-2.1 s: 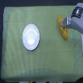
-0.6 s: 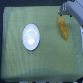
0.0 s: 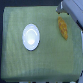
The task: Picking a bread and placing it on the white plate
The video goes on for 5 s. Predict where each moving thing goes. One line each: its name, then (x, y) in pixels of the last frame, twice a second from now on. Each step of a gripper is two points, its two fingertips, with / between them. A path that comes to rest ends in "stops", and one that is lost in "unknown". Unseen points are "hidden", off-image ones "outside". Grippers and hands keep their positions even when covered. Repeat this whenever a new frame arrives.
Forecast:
golden bread loaf: (63, 28) (63, 28) (63, 28) (63, 28) (63, 28) (62, 27) (62, 27) (63, 26) (63, 26) (63, 29) (60, 33)
robot gripper: (59, 14)/(68, 14) (58, 16)/(67, 17) (58, 19)/(67, 19) (58, 21)/(66, 22) (58, 21)/(66, 22) (57, 22)/(64, 22) (58, 21)/(64, 22) (59, 20)/(64, 21) (60, 20)/(64, 20) (60, 23)/(64, 23) (57, 26)/(61, 27)

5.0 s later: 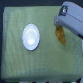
golden bread loaf: (60, 33) (48, 34) (38, 35) (32, 36) (31, 37) (30, 37) (31, 37) stops
white plate: (31, 37) (31, 37) (31, 37) (31, 37) (31, 37) (31, 37) (31, 38) stops
robot gripper: (57, 26)/(61, 27) (45, 27)/(49, 27) (34, 27)/(39, 28) (28, 29)/(33, 29) (27, 29)/(31, 29) (26, 29)/(30, 29) (25, 31)/(32, 31) (24, 29)/(33, 30) (24, 24)/(34, 25) (27, 20)/(37, 21) (37, 20)/(48, 21)

